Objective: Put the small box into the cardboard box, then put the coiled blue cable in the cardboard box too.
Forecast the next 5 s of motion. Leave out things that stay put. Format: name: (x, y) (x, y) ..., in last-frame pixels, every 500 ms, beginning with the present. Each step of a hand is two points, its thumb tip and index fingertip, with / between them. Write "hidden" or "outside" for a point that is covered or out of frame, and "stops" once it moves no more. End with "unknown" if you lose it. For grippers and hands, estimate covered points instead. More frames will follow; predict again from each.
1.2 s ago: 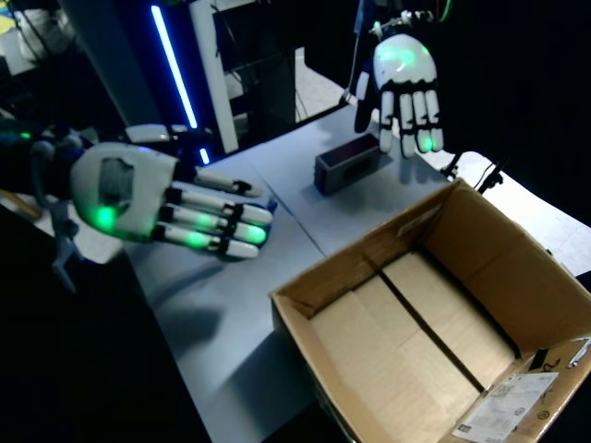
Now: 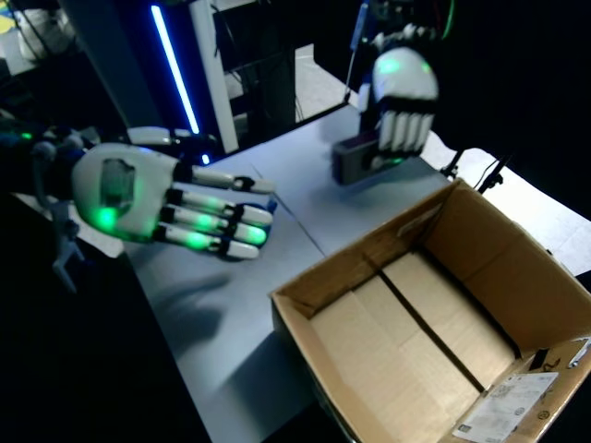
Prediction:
small computer mouse box: (368, 158) (424, 154) (481, 150) (461, 198) (441, 246) (421, 294) stops
left robot hand: (214, 140)/(275, 187) (218, 146)/(273, 192) (223, 152)/(272, 197) (219, 153)/(273, 195) (215, 154)/(275, 194) (211, 155)/(276, 193) (225, 177)/(279, 208) (233, 196)/(282, 224) (235, 206)/(290, 230) (232, 211)/(276, 222) (228, 200)/(266, 211)
right robot hand: (363, 137)/(378, 164) (411, 133)/(447, 170) (459, 129)/(517, 175) (427, 125)/(489, 168) (395, 120)/(460, 160) (363, 115)/(432, 152) (373, 116)/(449, 143) (375, 116)/(449, 143) (378, 116)/(446, 144) (380, 117)/(444, 145) (378, 120)/(437, 148)

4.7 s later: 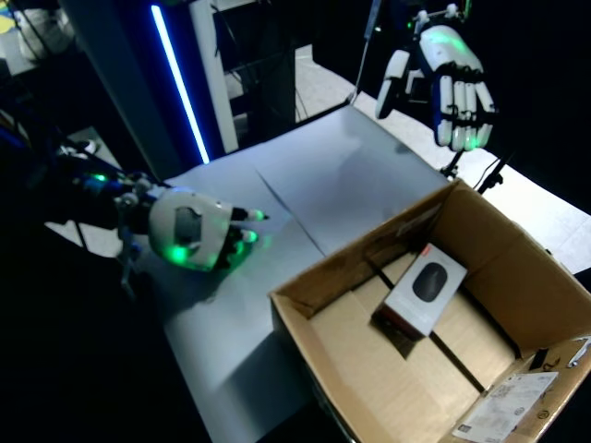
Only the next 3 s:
coiled blue cable: hidden hidden hidden (233, 172) hidden (380, 352) (380, 352)
left robot hand: (231, 212)/(269, 217) (226, 191)/(264, 207) (275, 116)/(329, 112) (340, 76)/(407, 63) (472, 178)/(541, 191) (447, 128)/(586, 167) (252, 115)/(342, 164)
right robot hand: (380, 117)/(442, 145) (377, 122)/(434, 150) (373, 123)/(431, 154) (370, 125)/(428, 156) (368, 130)/(425, 149) (371, 126)/(429, 148) (371, 99)/(446, 126)

